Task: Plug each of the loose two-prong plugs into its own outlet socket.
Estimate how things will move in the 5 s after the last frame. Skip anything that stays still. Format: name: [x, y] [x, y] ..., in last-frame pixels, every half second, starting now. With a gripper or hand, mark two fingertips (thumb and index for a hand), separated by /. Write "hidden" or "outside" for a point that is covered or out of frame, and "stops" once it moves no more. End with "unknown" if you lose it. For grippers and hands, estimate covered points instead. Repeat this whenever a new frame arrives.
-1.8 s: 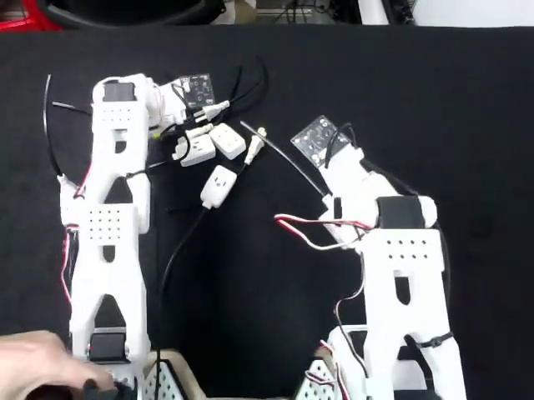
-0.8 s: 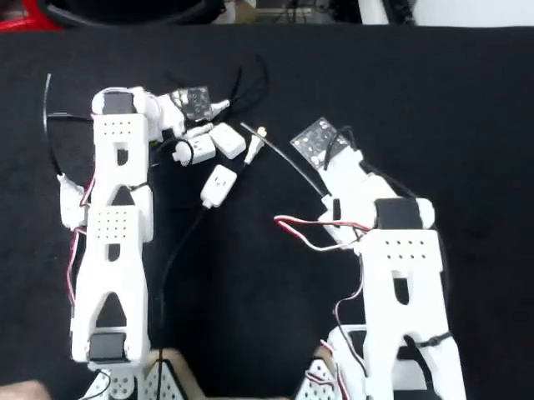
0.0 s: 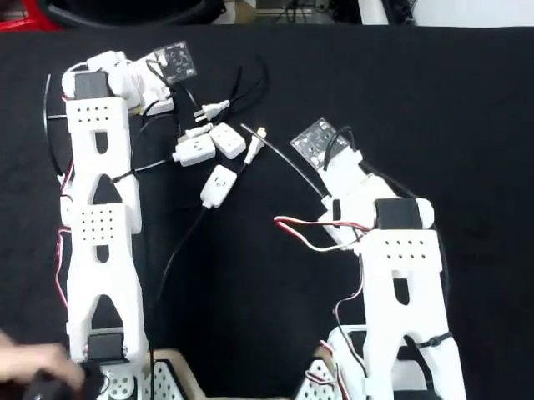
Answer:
white outlet socket with black cord: [155, 103] hidden hidden hidden [154, 102] [155, 104] [153, 124] [150, 147] [156, 140] [158, 141] [160, 141]
left gripper: [140, 114]/[137, 98] [148, 124]/[144, 107] [146, 129]/[143, 113] [128, 130]/[126, 111] [114, 92]/[99, 89] [142, 81]/[117, 90] [160, 99]/[136, 107] [148, 126]/[133, 121] [118, 142]/[118, 119] [140, 152]/[141, 127] [149, 154]/[152, 129]
hand on the left: [33, 392]/[81, 384] outside outside outside outside [21, 361]/[56, 356] [33, 371]/[68, 369] outside outside outside outside

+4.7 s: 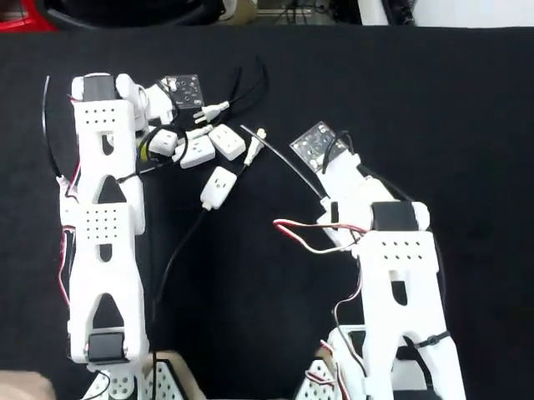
white outlet socket with black cord: [159, 141] [161, 141] [164, 135] [167, 130] [169, 129] [171, 131] hidden [172, 35] stops
left gripper: [145, 156]/[147, 128] [152, 153]/[155, 129] [151, 146]/[154, 125] [151, 140]/[154, 121] [156, 136]/[160, 115] [160, 143]/[163, 123] [157, 148]/[159, 133] [133, 108]/[133, 96] [122, 99]/[116, 91] [129, 96]/[116, 96] [126, 101]/[110, 104]
hand on the left: outside outside outside outside [89, 398]/[114, 395] [96, 398]/[118, 398] outside outside [25, 398]/[46, 388] outside outside

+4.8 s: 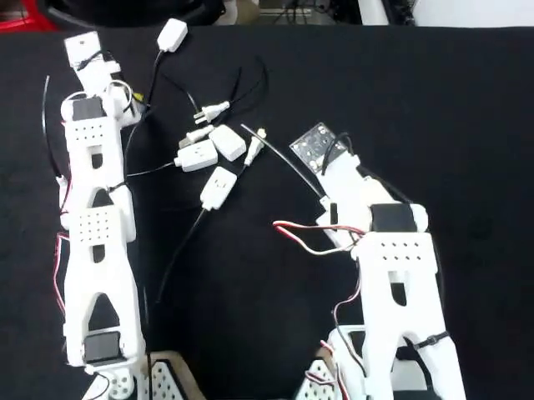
white outlet socket with black cord: [172, 35] [172, 35] [172, 35] [172, 35] [172, 35] [172, 35] [172, 35] [178, 50] [184, 64] [177, 102] [162, 146]
white two-prong plug with black cord: [332, 209] [320, 208] [322, 190] [319, 190] [315, 191] [311, 208] [297, 219] [299, 221] stops
left gripper: [139, 96]/[121, 102] [107, 108]/[94, 108] [108, 102]/[95, 103] [92, 129]/[75, 133] [75, 156]/[55, 163] [116, 243]/[98, 242] [119, 248]/[108, 246] stops
right gripper: [329, 214]/[339, 206] [316, 213]/[327, 206] [317, 194]/[329, 188] [313, 194]/[325, 189] [310, 194]/[322, 191] [305, 211]/[318, 207] [292, 223]/[304, 218] [293, 225]/[305, 220] stops
hand on the left: outside outside outside outside outside outside outside outside outside [124, 146]/[122, 131] [93, 167]/[91, 148]

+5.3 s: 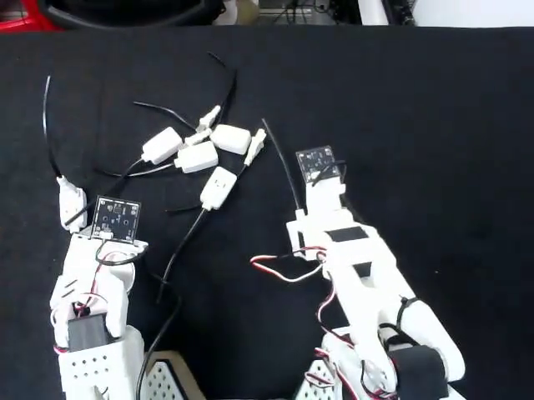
white outlet socket with black cord: [162, 146] [162, 146] [162, 146] [162, 146] [162, 146] [162, 146] [162, 146] [161, 141] [160, 135] [157, 130] [155, 129]
white two-prong plug with black cord: [303, 223] [302, 233] stops
left gripper: [119, 248]/[108, 246] [119, 248]/[108, 246] [119, 248]/[108, 246] [137, 214]/[125, 205] [154, 180]/[142, 165] [166, 166]/[152, 146] [175, 167]/[157, 143] [176, 156]/[156, 136] [175, 147]/[155, 129] [172, 142]/[152, 124] [170, 146]/[150, 123]
right gripper: [297, 226]/[310, 222] [296, 236]/[309, 231] stops

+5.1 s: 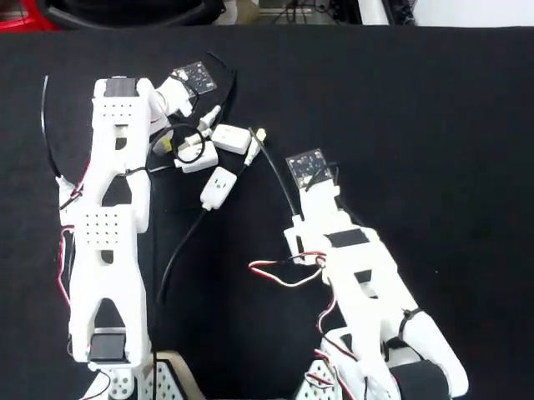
white two-prong plug with black cord: [301, 229] [301, 229] [301, 229] [307, 228] [313, 226] [320, 225] [328, 224] [336, 224] [343, 223] [343, 223] [342, 219]
left gripper: [169, 147]/[149, 123] [157, 147]/[138, 124] [150, 141]/[136, 126] [180, 173]/[166, 158] [210, 205]/[196, 191] [239, 238]/[225, 223] [244, 240]/[228, 227] [248, 243]/[231, 230] [252, 248]/[232, 234] [255, 261]/[226, 236] [235, 240]/[202, 218]
right gripper: [295, 233]/[308, 227] [295, 233]/[308, 227] [295, 233]/[308, 227] [301, 231]/[314, 227] [308, 229]/[320, 226] [314, 227]/[326, 225] [322, 226]/[335, 225] [330, 225]/[343, 224] [337, 224]/[350, 224] [337, 224]/[350, 224] [336, 220]/[349, 220]

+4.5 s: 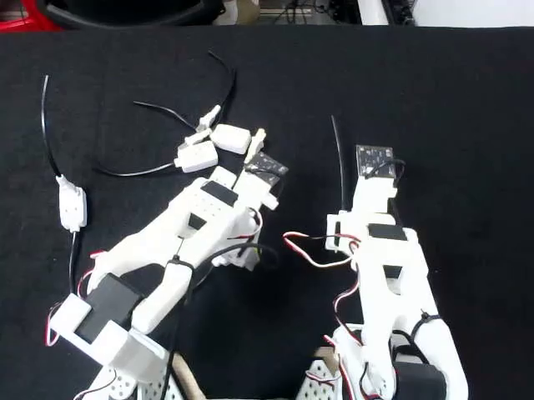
white two-prong plug with black cord: [343, 223] [342, 219] [341, 214] [259, 206] [207, 196] [195, 220] [216, 221] [231, 222] hidden [279, 224] [276, 225]
left gripper: [255, 261]/[226, 236] [235, 240]/[202, 218] [216, 218]/[178, 199] [178, 230]/[139, 222] [161, 195]/[107, 199] [186, 176]/[140, 173] [178, 188]/[129, 185] [133, 203]/[85, 206] [146, 227]/[108, 225] [154, 262]/[126, 252] [154, 262]/[127, 252]
right gripper: [337, 224]/[350, 224] [336, 220]/[349, 220] [336, 216]/[348, 215] [253, 210]/[266, 204] [197, 203]/[215, 194] [189, 226]/[204, 214] [203, 222]/[221, 213] [223, 217]/[246, 211] [268, 208]/[282, 200] [272, 227]/[285, 219] [270, 227]/[282, 219]

